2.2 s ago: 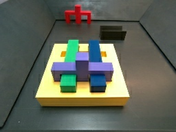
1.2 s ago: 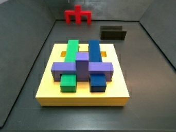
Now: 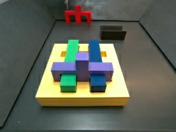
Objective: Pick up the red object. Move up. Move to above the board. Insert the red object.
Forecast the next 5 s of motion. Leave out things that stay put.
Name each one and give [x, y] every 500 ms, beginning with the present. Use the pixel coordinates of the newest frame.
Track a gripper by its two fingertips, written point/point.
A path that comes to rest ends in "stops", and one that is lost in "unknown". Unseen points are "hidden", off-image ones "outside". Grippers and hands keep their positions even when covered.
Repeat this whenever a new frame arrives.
red three-legged block: [78, 14] [76, 14] [75, 13] [76, 12] [76, 6] hidden hidden hidden hidden hidden [80, 1]
robot gripper: [67, 9]/[83, 10] [72, 9]/[79, 9] [72, 8]/[79, 9] [73, 7]/[80, 7] [73, 1]/[80, 1] outside outside outside outside outside outside

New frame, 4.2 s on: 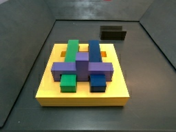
red three-legged block: hidden hidden [80, 6] [81, 18] [83, 31] [82, 34] [82, 38] [83, 40] stops
robot gripper: outside outside outside outside [75, 23]/[89, 22] [75, 27]/[88, 27] [75, 31]/[88, 31] [76, 33]/[89, 33] [77, 33]/[89, 33] stops

